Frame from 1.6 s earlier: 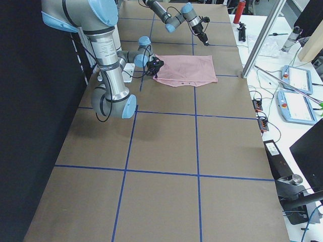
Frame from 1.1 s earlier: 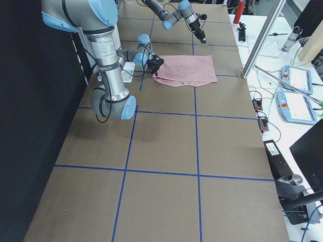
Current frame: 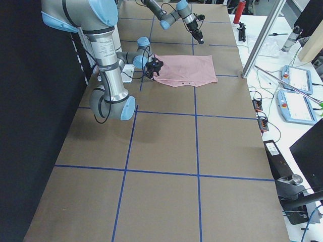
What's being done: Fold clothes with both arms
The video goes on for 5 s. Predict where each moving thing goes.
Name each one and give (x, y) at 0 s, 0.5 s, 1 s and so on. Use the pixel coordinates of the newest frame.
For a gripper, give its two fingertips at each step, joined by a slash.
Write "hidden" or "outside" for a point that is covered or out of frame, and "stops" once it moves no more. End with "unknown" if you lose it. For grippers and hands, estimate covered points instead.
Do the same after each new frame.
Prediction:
robot's left gripper: (201, 44)/(203, 45) (200, 45)/(202, 45) (200, 45)/(202, 45) (199, 44)/(201, 44) (198, 43)/(200, 43) (189, 48)/(191, 48) (166, 51)/(169, 52) (157, 51)/(160, 54) (155, 52)/(158, 55) (153, 54)/(156, 57) (153, 56)/(154, 57)
robot's right gripper: (159, 76)/(154, 80) (159, 76)/(154, 81) (159, 77)/(154, 81) (157, 79)/(156, 79) (157, 77)/(156, 77) (156, 75)/(156, 76) stops

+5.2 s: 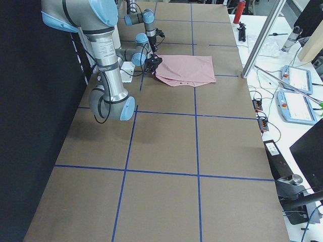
pink shirt: (185, 70) (181, 71) (177, 71) (174, 72) (177, 73) (181, 74) (185, 75) stops
robot's left gripper: (154, 56)/(154, 56) (153, 47)/(153, 47) (152, 41)/(152, 41) (166, 43)/(167, 43) (177, 47)/(177, 47) (190, 55)/(190, 55) (205, 47)/(207, 49) (197, 38)/(199, 40) (196, 13)/(196, 16) outside outside
robot's right gripper: (156, 74)/(155, 74) (152, 73)/(152, 73) (147, 63)/(147, 63) (170, 63)/(170, 63) (188, 69)/(188, 69) (196, 78)/(196, 78) (209, 87)/(205, 92) (210, 91)/(204, 100) (206, 119)/(203, 133) (199, 148)/(199, 165) (192, 149)/(193, 167)

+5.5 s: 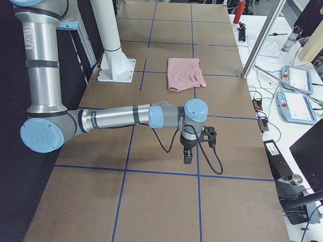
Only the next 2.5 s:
robot's left gripper: outside outside outside outside outside outside/(181, 0)
robot's right gripper: (185, 145)/(186, 162) (179, 147)/(179, 164) stops

